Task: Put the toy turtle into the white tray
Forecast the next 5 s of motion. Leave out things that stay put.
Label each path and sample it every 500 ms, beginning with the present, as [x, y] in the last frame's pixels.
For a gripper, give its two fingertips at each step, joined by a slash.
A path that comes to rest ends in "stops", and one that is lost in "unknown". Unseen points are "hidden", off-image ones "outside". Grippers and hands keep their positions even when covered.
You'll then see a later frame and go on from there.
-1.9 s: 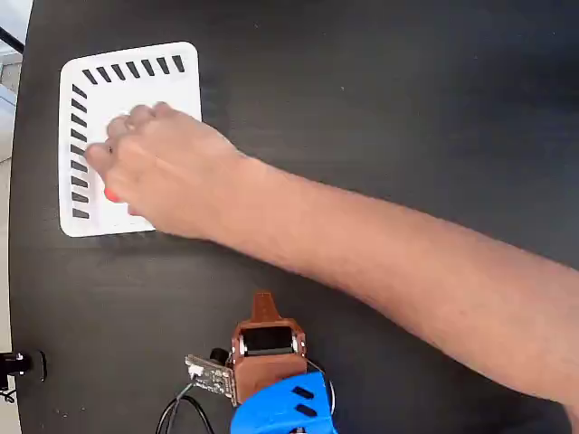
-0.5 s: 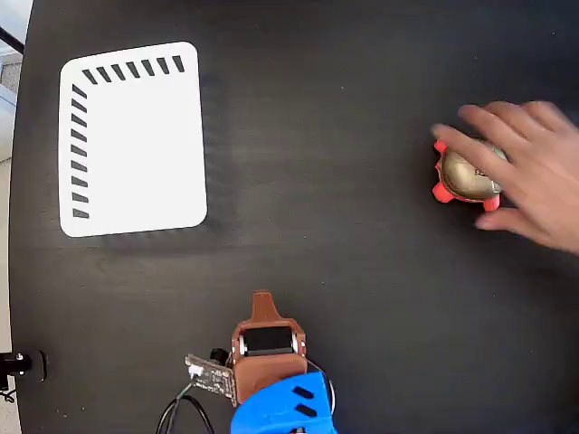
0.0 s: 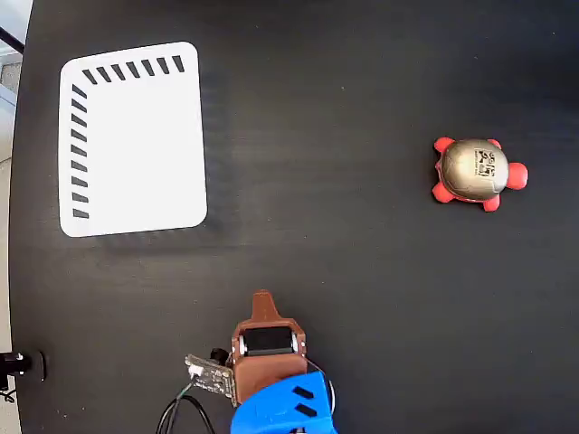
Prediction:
brown gripper on blue arm: [262, 292]/[263, 297] [262, 292]/[263, 297] [262, 292]/[263, 297] [262, 292]/[263, 297] [260, 291]/[261, 297] [274, 274]/[274, 281] [350, 236]/[349, 244] [444, 190]/[438, 209] [482, 157]/[469, 199] [484, 146]/[468, 202] [485, 137]/[466, 203]

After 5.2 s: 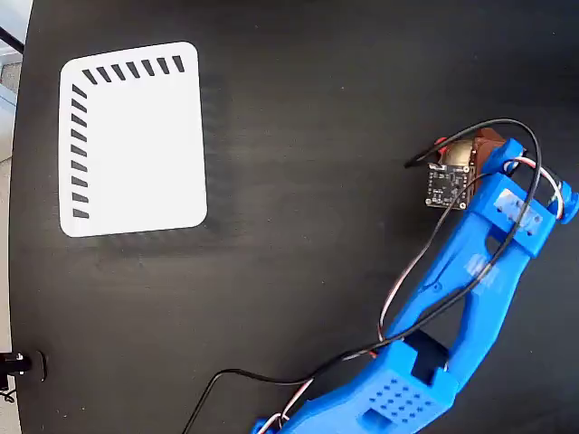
red toy turtle with gold shell: [477, 173] [477, 172] [474, 176] [342, 138] [203, 124] [125, 135] [126, 137] [128, 141] [134, 144] [138, 146] [138, 146]
brown gripper on blue arm: [484, 136]/[465, 203] [482, 138]/[465, 201] [479, 147]/[463, 206] [332, 110]/[334, 171] [182, 98]/[203, 159] [103, 110]/[134, 167] [105, 109]/[135, 168] [109, 119]/[137, 175] [120, 139]/[142, 181] [134, 160]/[150, 190] [182, 205]/[193, 227]

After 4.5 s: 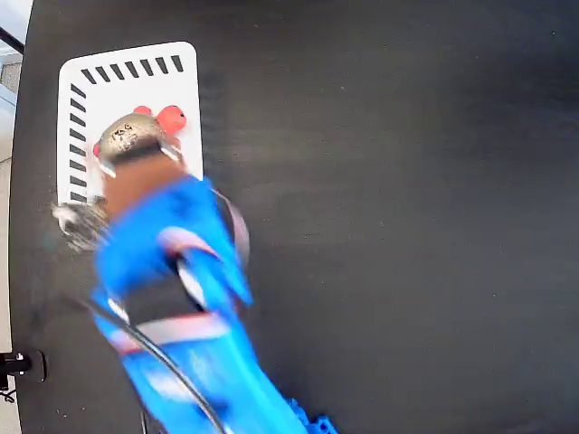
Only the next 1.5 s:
brown gripper on blue arm: [131, 156]/[147, 187] [179, 202]/[190, 224] [226, 248]/[232, 262] [271, 290]/[271, 297]

